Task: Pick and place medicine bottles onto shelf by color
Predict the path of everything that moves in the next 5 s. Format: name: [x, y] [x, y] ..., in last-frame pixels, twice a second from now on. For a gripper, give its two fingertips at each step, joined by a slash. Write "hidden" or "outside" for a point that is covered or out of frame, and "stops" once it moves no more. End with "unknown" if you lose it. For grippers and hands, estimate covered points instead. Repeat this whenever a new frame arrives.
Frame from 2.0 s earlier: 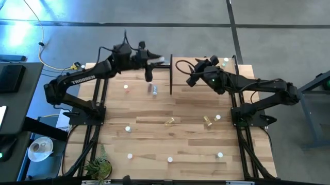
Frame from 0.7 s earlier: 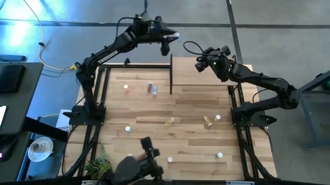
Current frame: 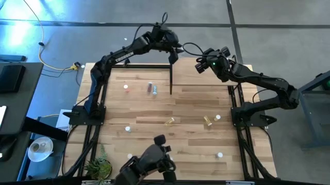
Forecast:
blue medicine bottle with white cap: [180, 49] [181, 59] stops
robot's left gripper: [183, 48]/[183, 52] [181, 56]/[182, 59] [181, 58]/[182, 62] [181, 58]/[182, 61] [180, 58]/[182, 63] [180, 56]/[182, 62] [174, 51]/[175, 57] [168, 65]/[169, 70] [163, 77]/[164, 82] [162, 86]/[163, 91] [164, 95]/[165, 101]
robot's right gripper: [203, 55]/[209, 51] [203, 55]/[209, 51] [203, 56]/[210, 52] [204, 56]/[210, 52] [204, 56]/[210, 52] [204, 56]/[210, 52] [204, 57]/[210, 53] [198, 64]/[203, 60] [199, 66]/[204, 61] [190, 84]/[193, 78] [187, 106]/[188, 99]

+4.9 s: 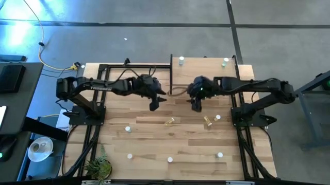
red medicine bottle with white cap: [170, 159] [170, 159] [170, 159] [170, 159] [170, 159] [170, 159] [170, 159] [171, 155] [179, 122] [198, 81] [212, 61]
robot's left gripper: [166, 95]/[166, 100] [159, 99]/[160, 104] [155, 104]/[156, 110] [153, 111]/[154, 117] [152, 112]/[153, 118] [152, 113]/[153, 118] [152, 113]/[153, 118] [150, 112]/[152, 118] [151, 111]/[151, 117] [154, 107]/[154, 113] [154, 92]/[155, 98]
robot's right gripper: [187, 101]/[188, 95] [184, 124]/[183, 117] [179, 144]/[177, 136] [173, 159]/[170, 152] [170, 164]/[167, 157] [170, 164]/[167, 157] [169, 163]/[168, 159] [168, 160]/[166, 156] [171, 125]/[171, 121] [192, 74]/[195, 71] [209, 52]/[212, 50]

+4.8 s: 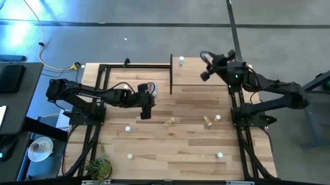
robot's left gripper: [155, 98]/[156, 104] [152, 86]/[154, 92] stops
robot's right gripper: [205, 55]/[208, 53] [211, 52]/[214, 51] [208, 56]/[211, 55] [206, 62]/[209, 60] [210, 62]/[212, 60] [209, 60]/[212, 59] [210, 62]/[212, 61] [209, 62]/[212, 61] [209, 62]/[212, 61] [208, 63]/[213, 61] [210, 61]/[215, 59]

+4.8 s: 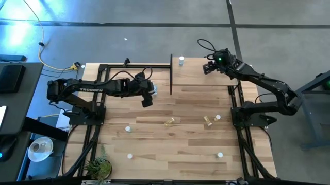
robot's left gripper: [153, 86]/[154, 92] [153, 87]/[155, 93] [156, 95]/[158, 101] [160, 106]/[160, 112] [167, 117]/[168, 122] [169, 119]/[170, 124] [169, 118]/[170, 124] [168, 119]/[170, 124] stops
robot's right gripper: [209, 62]/[214, 60] [211, 62]/[216, 60] [201, 74]/[205, 71] [195, 90]/[198, 87] [194, 94]/[197, 90] stops

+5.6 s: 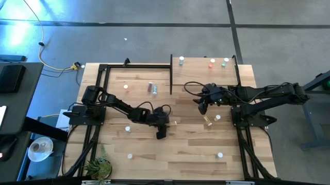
yellow medicine bottle with white cap: [172, 123] [179, 121] [184, 104] [184, 94] [183, 92] [183, 91] [183, 91] [184, 91] [184, 91] [191, 75] [200, 60]
robot's left gripper: [169, 124]/[170, 126] [178, 121]/[178, 123] [183, 105]/[183, 108] [184, 94]/[183, 98] [184, 93]/[184, 96] [184, 91]/[184, 95] [184, 90]/[184, 94] [184, 90]/[184, 94] [184, 88]/[184, 94] [182, 81]/[182, 88] [182, 82]/[182, 89]
robot's right gripper: [193, 100]/[196, 95] [192, 99]/[194, 95] [190, 96]/[192, 91] [188, 92]/[189, 86] [184, 91]/[186, 85] [183, 93]/[185, 88] [184, 92]/[186, 89] [185, 92]/[186, 89] [185, 91]/[186, 88] [190, 76]/[192, 73] [202, 56]/[205, 54]

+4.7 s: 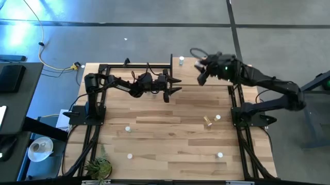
yellow medicine bottle with white cap: [197, 65] [202, 57] [199, 60] [197, 63] [196, 63] [196, 63] hidden hidden [196, 63] stops
robot's left gripper: [182, 82]/[182, 88] [182, 83]/[182, 89] [182, 83]/[182, 89] [181, 83]/[182, 89] [181, 83]/[182, 89] [181, 83]/[182, 89] [181, 84]/[181, 90] [172, 94]/[172, 100] [159, 108]/[159, 115] [147, 121]/[148, 127] [133, 132]/[135, 138]
robot's right gripper: [195, 65]/[197, 62] [199, 57]/[202, 55] [196, 61]/[198, 59] [195, 62]/[197, 61] [195, 62]/[197, 61] [195, 63]/[198, 60] [194, 61]/[198, 57] [189, 72]/[192, 68] [186, 88]/[188, 83] [181, 97]/[183, 92] [178, 98]/[180, 93]

